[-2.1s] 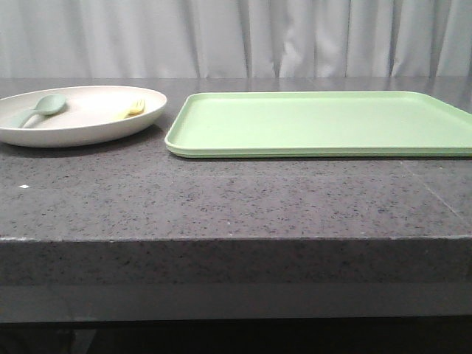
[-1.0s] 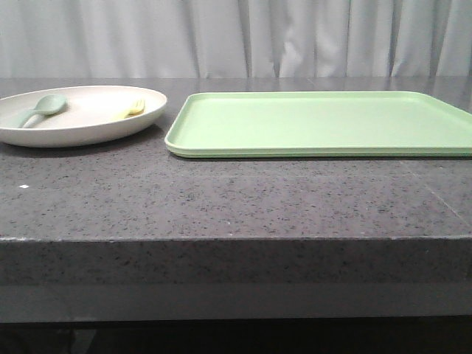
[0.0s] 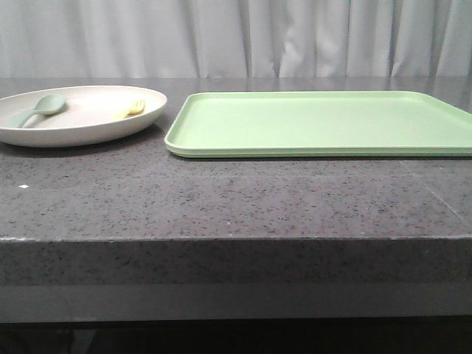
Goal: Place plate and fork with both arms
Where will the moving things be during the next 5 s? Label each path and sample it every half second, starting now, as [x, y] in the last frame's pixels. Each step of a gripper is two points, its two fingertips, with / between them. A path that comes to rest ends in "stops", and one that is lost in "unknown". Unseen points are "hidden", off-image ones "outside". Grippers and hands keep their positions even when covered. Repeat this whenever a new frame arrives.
cream round plate: [76, 116] [76, 116] [76, 116] [76, 116] [76, 116] [76, 116] [76, 116] [76, 116] [78, 114] [81, 110] [99, 79]
yellow plastic fork: [126, 113] [126, 113] [126, 113] [126, 113] [126, 113] [126, 113] [126, 113] [126, 113] [127, 113] [130, 112] [151, 81]
pale green spoon: [35, 111] [35, 111] [35, 111] [35, 111] [35, 111] [35, 111] [35, 111] [35, 111] [37, 108] [41, 101] [61, 73]
robot's left gripper: outside outside outside outside outside outside outside outside outside/[4, 115] [6, 106]/[10, 105] [23, 65]/[25, 64]

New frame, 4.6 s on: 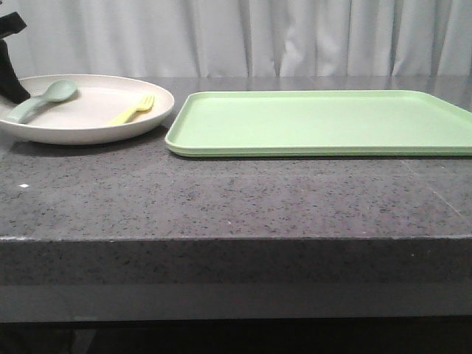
cream round plate: [82, 109] [102, 74] [189, 57] [287, 83] [315, 105] [313, 111] stops
yellow plastic fork: [131, 112] [155, 75] [241, 56] [330, 84] [353, 107] [351, 111] stops
pale green spoon: [42, 100] [64, 68] [146, 53] [236, 80] [262, 101] [262, 105] stops
robot's left gripper: [8, 101]/[11, 100] [25, 63]/[27, 61] [109, 57]/[111, 55] [221, 85]/[223, 83] [230, 110]/[232, 109] [220, 105]/[244, 90] [166, 3]/outside outside outside outside outside
robot's right gripper: outside outside outside outside outside outside outside outside outside outside [352, 35]/[399, 39]

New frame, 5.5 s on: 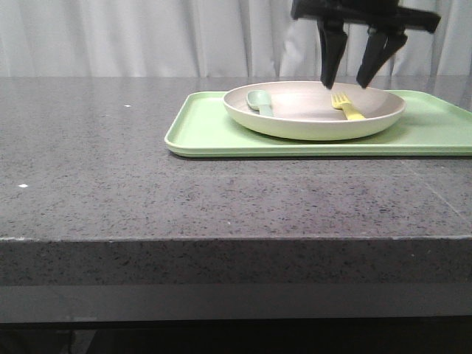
yellow plastic fork: [351, 111] [351, 111] [350, 110] [362, 61] [445, 16] [458, 71] [453, 117] [447, 122] [441, 125] stops
robot's right gripper: [332, 73]/[363, 76] [338, 105]/[367, 107] [346, 105]/[359, 106] [353, 56]/[366, 57] outside [459, 76]/outside [448, 109]/[463, 110] [438, 110]/[470, 112] [441, 38]/outside outside outside

